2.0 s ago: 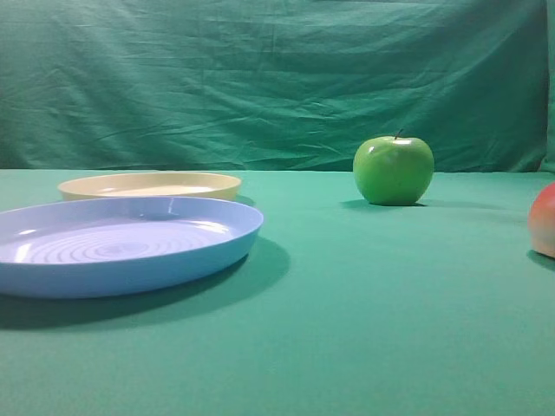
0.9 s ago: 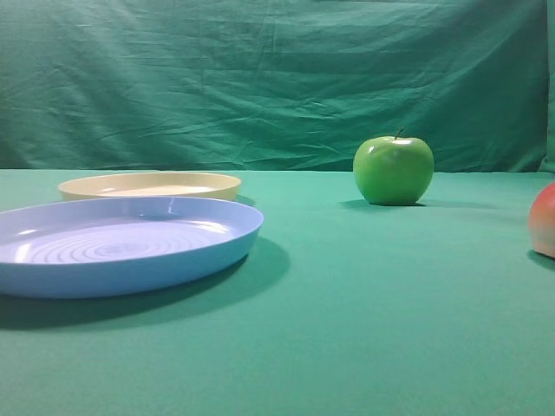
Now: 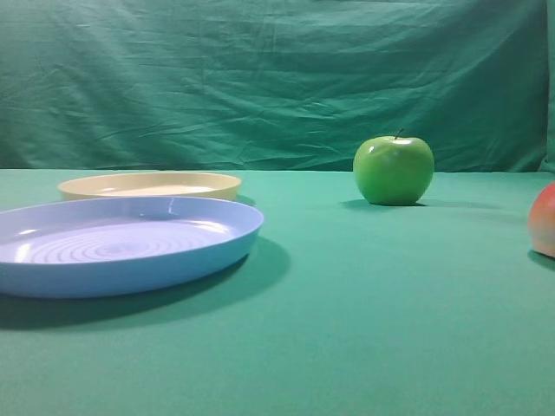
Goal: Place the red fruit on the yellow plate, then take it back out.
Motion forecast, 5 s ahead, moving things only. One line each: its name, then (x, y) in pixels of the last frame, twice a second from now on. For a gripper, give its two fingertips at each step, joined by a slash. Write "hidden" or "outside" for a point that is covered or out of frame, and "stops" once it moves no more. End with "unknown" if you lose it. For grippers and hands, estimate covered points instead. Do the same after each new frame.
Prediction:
red fruit: (548, 220) (548, 220) (548, 220) (548, 220) (550, 220) (549, 216) (512, 102) (306, 21) (225, 108) (165, 171) (161, 173)
black robot gripper: outside outside outside outside outside (546, 232)/(553, 221) (484, 118)/(539, 106) (286, 29)/(325, 20) (204, 117)/(246, 107) (132, 185)/(192, 170) outside

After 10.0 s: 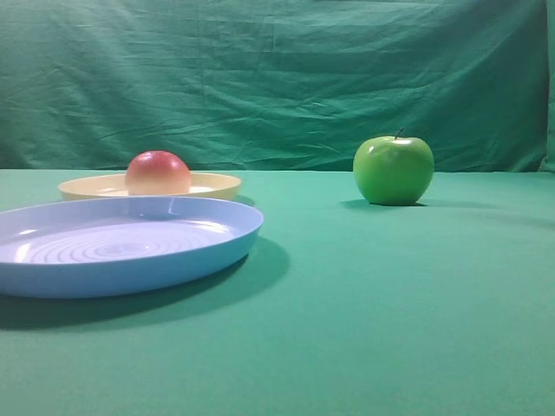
red fruit: (158, 177) (158, 177) (158, 177) (158, 177) (158, 177) (158, 177) (158, 177) (158, 177) (157, 176) (164, 144) (231, 82)
black robot gripper: outside outside outside outside outside outside outside (112, 155)/(179, 148) (122, 174)/(179, 165) (145, 153)/(188, 143) (162, 95)/(203, 87)

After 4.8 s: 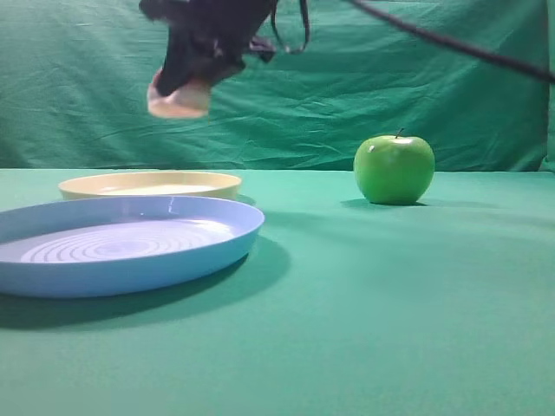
red fruit: (179, 91) (308, 69) (438, 47) (542, 29) hidden hidden hidden hidden hidden hidden hidden
black robot gripper: (162, 95)/(203, 87) outside outside outside outside (546, 192)/(553, 186) outside outside outside outside outside

